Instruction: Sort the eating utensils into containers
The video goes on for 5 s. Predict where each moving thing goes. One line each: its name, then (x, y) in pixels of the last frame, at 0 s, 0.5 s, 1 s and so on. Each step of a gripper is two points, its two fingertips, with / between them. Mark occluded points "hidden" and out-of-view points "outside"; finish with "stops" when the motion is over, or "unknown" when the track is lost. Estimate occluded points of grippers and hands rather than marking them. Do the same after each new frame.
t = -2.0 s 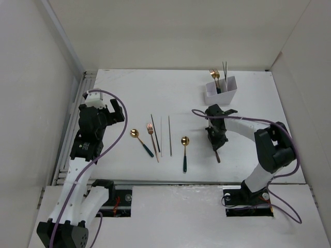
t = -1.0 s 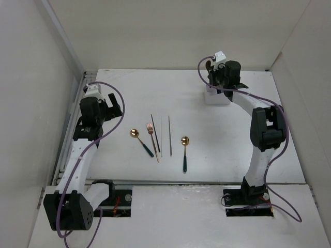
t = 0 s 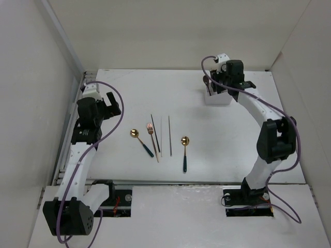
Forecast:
gold spoon with green handle: (185, 153) (185, 153) (183, 154) (186, 140) (206, 83) (209, 75) (208, 82) stops
robot's left gripper: (98, 108)/(117, 103) (103, 114)/(122, 110) (102, 114)/(121, 110) (102, 114)/(121, 110) (100, 115)/(118, 110) (96, 111)/(114, 106) (95, 109)/(113, 103) (94, 109)/(112, 103) (94, 113)/(113, 108) (96, 115)/(114, 110) (96, 116)/(114, 110)
robot's right gripper: (211, 85)/(217, 83) (182, 148)/(193, 144) (181, 162)/(189, 159) (185, 157)/(186, 156) (205, 89)/(207, 88) (207, 82)/(208, 82) (209, 86)/(212, 85) (208, 82)/(216, 79) (174, 119)/(182, 116) (168, 138)/(175, 135) (170, 135)/(174, 133)

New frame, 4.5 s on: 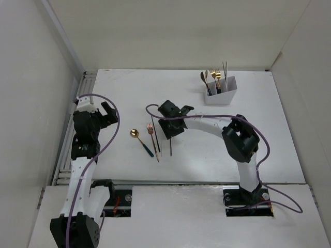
silver chopstick: (170, 136) (173, 132) (179, 127) (209, 84) (227, 65) (227, 71) (227, 77) stops
white chopstick: (161, 137) (161, 137) (161, 137) (161, 137) (161, 137) (161, 137) (161, 137) (161, 137) (161, 137) (176, 132) (195, 103)
robot's right gripper: (168, 138)/(175, 135) (170, 135)/(174, 133) (177, 128)/(177, 128) (199, 84)/(199, 84) (228, 68)/(228, 68) (223, 76)/(228, 74) (197, 72)/(207, 68) (160, 129)/(165, 127) (162, 133)/(166, 131) (173, 130)/(173, 130) (192, 97)/(192, 97)

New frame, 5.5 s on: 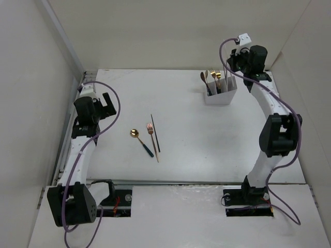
white chopstick: (228, 61) (228, 78) (231, 81) (231, 81) (231, 81) (229, 79) stops
black chopstick: (155, 133) (155, 133) (155, 133) (155, 133) (155, 133) (157, 131) (161, 129) (169, 125) (178, 121) (180, 119) (181, 117)
robot's left gripper: (93, 109)/(112, 105) (93, 105)/(112, 102) (91, 106)/(111, 102) (92, 112)/(111, 107) (94, 117)/(112, 111) (94, 117)/(113, 112) (93, 117)/(112, 112) (94, 118)/(112, 113) (93, 116)/(111, 111) stops
robot's right gripper: (227, 60)/(227, 60) (223, 69)/(223, 69) (222, 68)/(232, 65) (152, 120)/(155, 118) (156, 132)/(158, 130) (156, 131)/(159, 129) (161, 127)/(161, 127) (177, 111)/(177, 111) (176, 99)/(187, 91) (176, 122)/(184, 114) (178, 120)/(178, 120)

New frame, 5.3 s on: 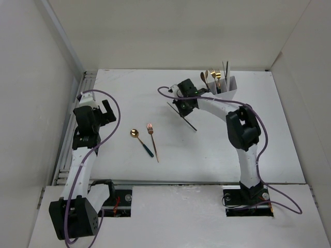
black chopstick: (182, 116) (220, 62) (227, 65) (227, 78) (227, 80) (227, 80) (227, 80) (227, 80) hidden hidden (227, 80)
copper fork: (153, 142) (153, 142) (153, 142) (153, 142) (153, 142) (153, 142) (154, 140) (162, 128) (199, 73) (215, 73) (215, 81)
robot's left gripper: (92, 115)/(111, 110) (92, 115)/(111, 110) (91, 112)/(110, 108) (91, 112)/(110, 108) (87, 115)/(105, 106) (88, 125)/(105, 114) (89, 125)/(105, 115) (89, 127)/(105, 116) (88, 118)/(106, 111) (90, 112)/(108, 105) (90, 109)/(108, 103)
robot's right gripper: (181, 115)/(181, 115) (218, 58)/(218, 58) (228, 65)/(228, 65) (224, 76)/(232, 74) (175, 82)/(185, 78) (149, 137)/(158, 130) (150, 143)/(155, 138) (158, 134)/(158, 134) (198, 67)/(198, 67) (213, 72)/(213, 72) (213, 78)/(220, 74)

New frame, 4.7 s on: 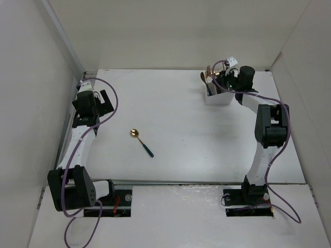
gold spoon with green handle: (142, 143) (142, 143) (142, 143) (142, 143) (146, 140) (169, 118) (192, 96) (207, 75) (209, 71) (208, 73) (208, 78)
robot's left gripper: (90, 111)/(108, 105) (88, 109)/(107, 102) (82, 122)/(99, 112) (81, 129)/(98, 117) (79, 128)/(96, 116) (78, 127)/(95, 115) (80, 128)/(97, 117) (80, 128)/(97, 117) (80, 128)/(97, 117) (76, 130)/(93, 118) (74, 127)/(91, 115)
robot's right gripper: (212, 81)/(214, 79) (208, 71)/(219, 64) (141, 142)/(146, 132) (144, 152)/(149, 143) (145, 144)/(145, 144) (194, 78)/(194, 78) (204, 80)/(204, 80) (208, 79)/(208, 79) (210, 74)/(210, 74) (209, 77)/(209, 77) (209, 81)/(209, 81)

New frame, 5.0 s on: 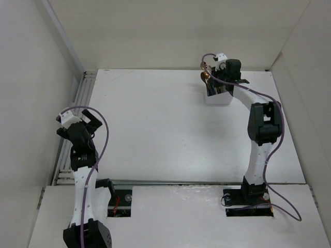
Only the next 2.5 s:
robot's right gripper: (209, 81)/(209, 81) (209, 84)/(209, 83) (205, 86)/(212, 83) (281, 51)/(301, 59) (306, 85)/(319, 101) (305, 86)/(319, 101)

